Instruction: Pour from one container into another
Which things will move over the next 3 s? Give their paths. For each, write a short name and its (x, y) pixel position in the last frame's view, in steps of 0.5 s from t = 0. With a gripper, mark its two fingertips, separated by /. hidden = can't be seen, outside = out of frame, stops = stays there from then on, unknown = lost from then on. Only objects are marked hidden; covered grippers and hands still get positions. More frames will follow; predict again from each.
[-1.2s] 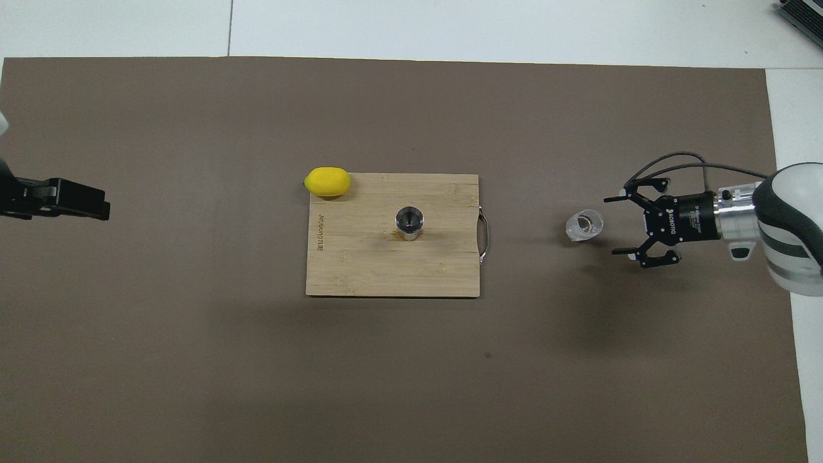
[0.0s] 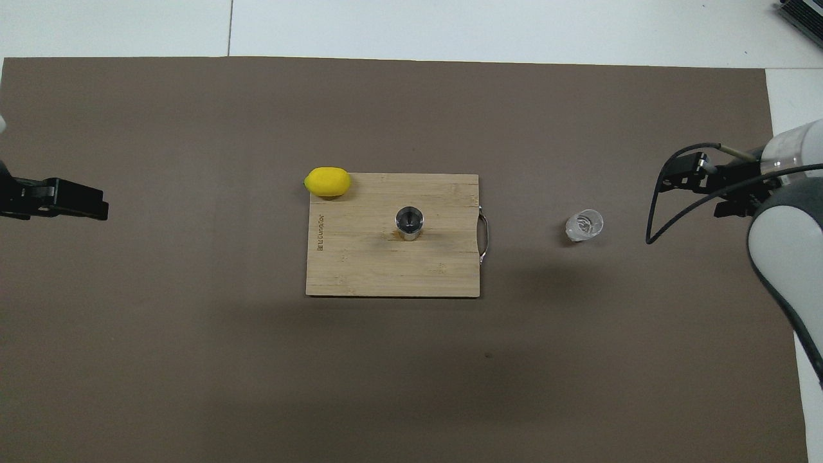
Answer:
robot's right gripper: (715, 208)/(663, 185) (785, 220)/(716, 208) (811, 225)/(737, 217) (812, 239)/(736, 232) outside/(747, 242) stops

